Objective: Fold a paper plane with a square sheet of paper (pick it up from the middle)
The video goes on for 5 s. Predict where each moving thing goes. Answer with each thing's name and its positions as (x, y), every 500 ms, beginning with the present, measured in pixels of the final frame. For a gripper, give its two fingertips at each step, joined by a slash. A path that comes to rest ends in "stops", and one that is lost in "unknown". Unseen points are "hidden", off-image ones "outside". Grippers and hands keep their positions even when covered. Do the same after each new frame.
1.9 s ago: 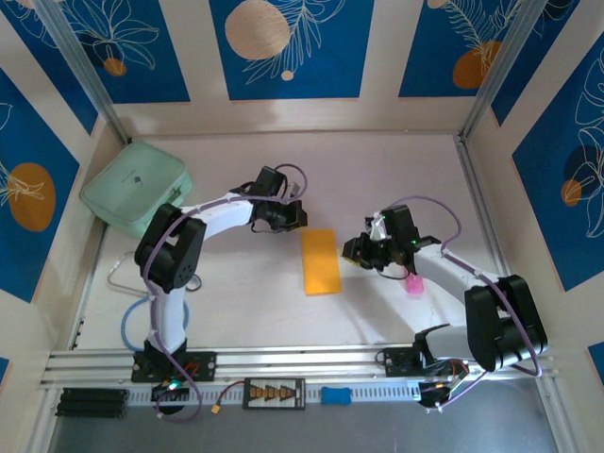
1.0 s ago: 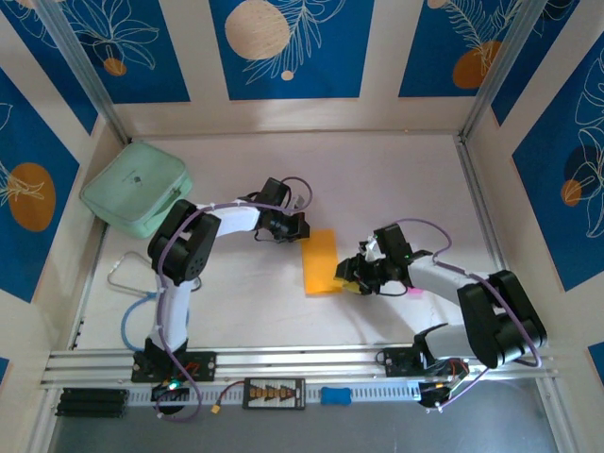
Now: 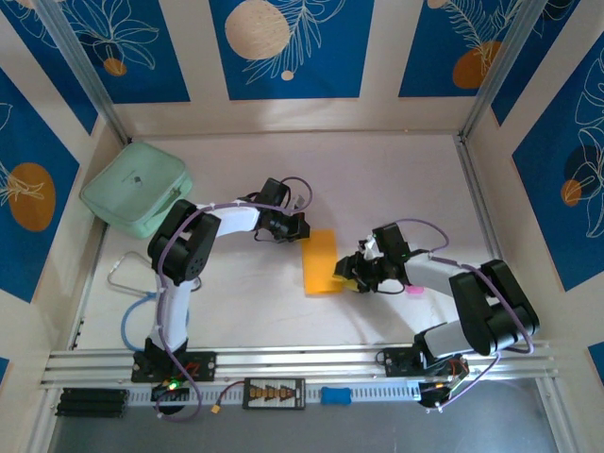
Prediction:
robot's left gripper: (310, 239)/(310, 239) (311, 238)/(311, 238) (312, 238)/(313, 238) (310, 238)/(317, 236) (306, 240)/(312, 239) (318, 265)/(328, 269) (325, 270)/(340, 290) (325, 270)/(337, 294) (327, 273)/(336, 290) (331, 280)/(331, 280) (328, 268)/(329, 268)
robot's right gripper: (334, 275)/(343, 282) (330, 266)/(337, 273) (332, 264)/(337, 270) (334, 267)/(335, 268) (336, 262)/(336, 262) (333, 258)/(335, 260) (333, 256)/(335, 258) (333, 256)/(335, 258) (333, 256)/(335, 259) (335, 256)/(337, 258) (346, 252)/(349, 255)

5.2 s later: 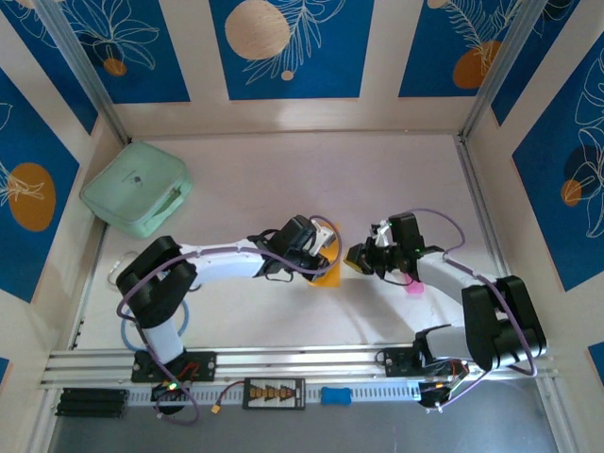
robot's right gripper: (345, 259)/(347, 261) (333, 270)/(335, 271) (331, 269)/(332, 270) (331, 269)/(332, 270) (331, 270)/(332, 271) (331, 270)/(332, 270) (333, 272)/(335, 273) (334, 278)/(334, 278) (343, 273)/(343, 273) (335, 269)/(336, 269) (335, 274)/(336, 274)

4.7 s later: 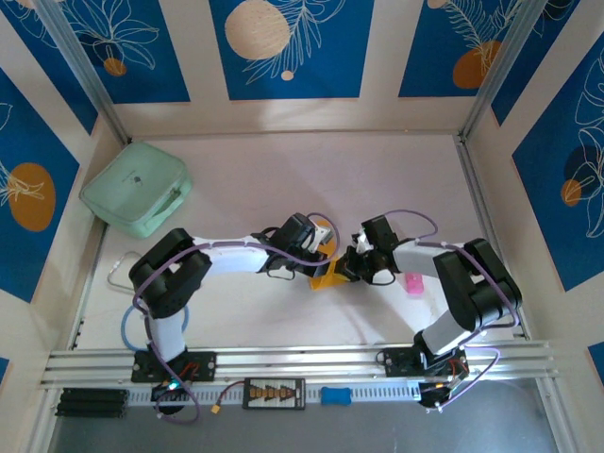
robot's left gripper: (326, 268)/(327, 268) (320, 265)/(320, 265) (315, 264)/(316, 264) (314, 263)/(314, 263) stops

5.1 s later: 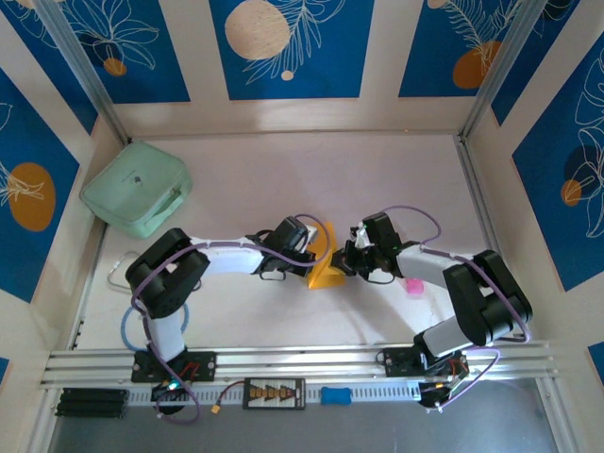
robot's right gripper: (330, 265)/(331, 265) (321, 262)/(321, 263) (320, 264)/(320, 265) (323, 259)/(323, 260) (329, 257)/(329, 257) (335, 254)/(335, 254) (341, 250)/(341, 251) (335, 248)/(336, 249) (333, 255)/(333, 256) (343, 250)/(343, 250) (332, 250)/(332, 250)

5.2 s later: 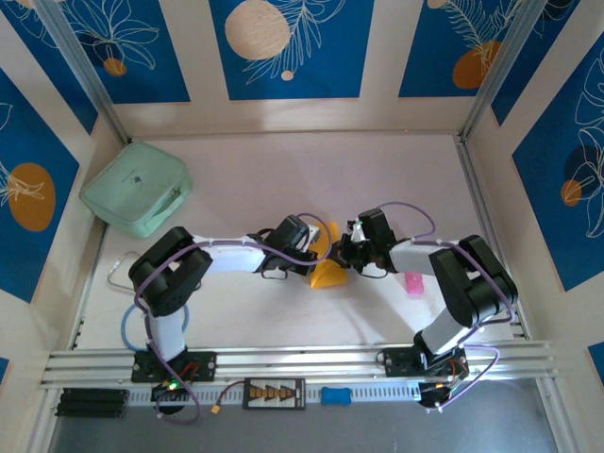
robot's left gripper: (312, 264)/(313, 264) (312, 264)/(313, 264) (311, 263)/(313, 264) (311, 259)/(313, 259) (323, 278)/(324, 278) (323, 281)/(323, 281) (321, 282)/(322, 282) (320, 281)/(320, 281) (322, 273)/(323, 273) (321, 275)/(321, 276) (317, 280)/(317, 280)

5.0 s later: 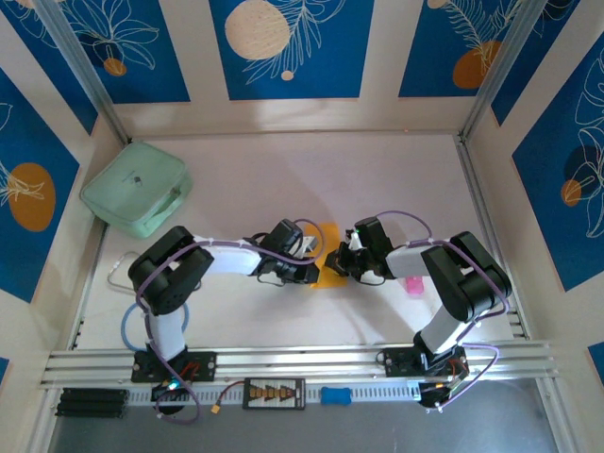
robot's left gripper: (317, 280)/(317, 280) (311, 284)/(312, 284) (310, 282)/(310, 282) (317, 278)/(317, 278) (316, 279)/(316, 279) (316, 279)/(316, 279) (316, 279)/(316, 279) (316, 279)/(316, 279) (314, 279)/(314, 279) (326, 266)/(327, 266) (328, 272)/(329, 272)
robot's right gripper: (326, 265)/(326, 265) (326, 265)/(326, 265) (326, 265)/(327, 265) (326, 265)/(327, 265) (324, 263)/(324, 264) (331, 262)/(331, 262) (349, 245)/(349, 246) (335, 255)/(336, 255) stops

